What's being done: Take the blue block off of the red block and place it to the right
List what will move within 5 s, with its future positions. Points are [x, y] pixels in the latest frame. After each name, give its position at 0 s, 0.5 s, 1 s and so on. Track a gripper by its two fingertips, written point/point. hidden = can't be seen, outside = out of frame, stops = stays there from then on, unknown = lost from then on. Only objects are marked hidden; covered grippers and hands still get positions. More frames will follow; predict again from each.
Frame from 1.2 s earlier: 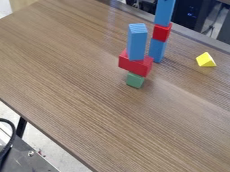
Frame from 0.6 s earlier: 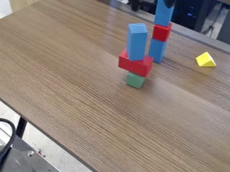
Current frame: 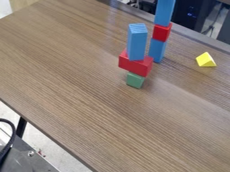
blue rectangular block: [165, 10] [165, 10] [165, 10] [165, 10] [165, 10] [163, 9] [164, 4] [170, 5] [189, 29] [208, 53] [216, 70]

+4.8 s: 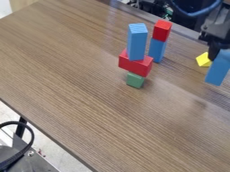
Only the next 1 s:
blue rectangular block: [219, 68] [212, 74] [205, 81]
black robot gripper: [211, 60]/[229, 65] [202, 65]/[226, 71] [192, 69]/[221, 77]

